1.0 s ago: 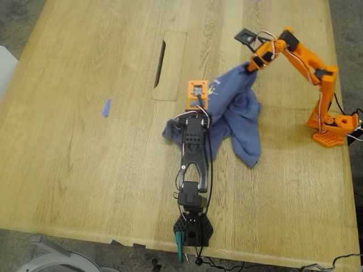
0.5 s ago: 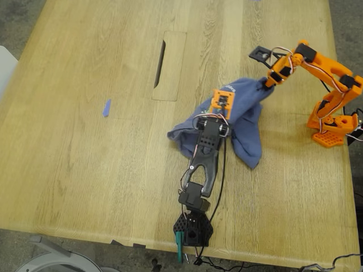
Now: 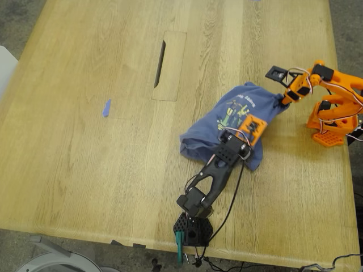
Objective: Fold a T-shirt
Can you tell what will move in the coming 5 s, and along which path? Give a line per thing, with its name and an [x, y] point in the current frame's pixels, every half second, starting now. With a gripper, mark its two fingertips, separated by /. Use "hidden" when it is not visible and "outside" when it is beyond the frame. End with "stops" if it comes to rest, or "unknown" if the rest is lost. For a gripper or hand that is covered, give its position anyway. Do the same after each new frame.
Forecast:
blue printed T-shirt: [232, 126] [234, 129] [235, 133] stops
left gripper: [239, 146]/[237, 144] [242, 157]/[240, 155] [242, 164]/[239, 162] [240, 163]/[219, 150] [245, 157]/[219, 142] [249, 151]/[223, 135] [245, 142]/[229, 133] [227, 141]/[223, 140] [210, 150]/[206, 149] [208, 148]/[204, 148] [215, 139]/[212, 138]
right gripper: [281, 105]/[279, 103] [281, 116]/[279, 113] [282, 126]/[280, 124] [281, 129]/[287, 113] [279, 124]/[288, 107] [271, 115]/[282, 99] [262, 108]/[268, 100] [252, 115]/[252, 111] [257, 113]/[256, 110] [263, 103]/[263, 100] [252, 108]/[252, 106]

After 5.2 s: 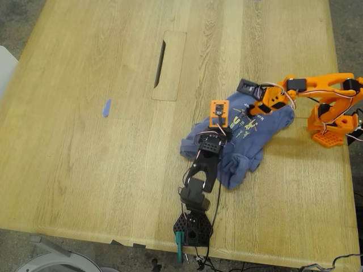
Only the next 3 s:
left gripper: [218, 135]/[215, 134] [205, 132]/[202, 132] [187, 138]/[184, 138] [160, 157]/[158, 159] [133, 176]/[132, 179] [139, 194]/[138, 197] [144, 212]/[144, 216]
right gripper: [244, 115]/[244, 112] [258, 118]/[258, 114] [273, 113]/[273, 110] [292, 100]/[292, 96] [310, 86]/[310, 82] [323, 88]/[322, 85] [336, 90]/[334, 88]

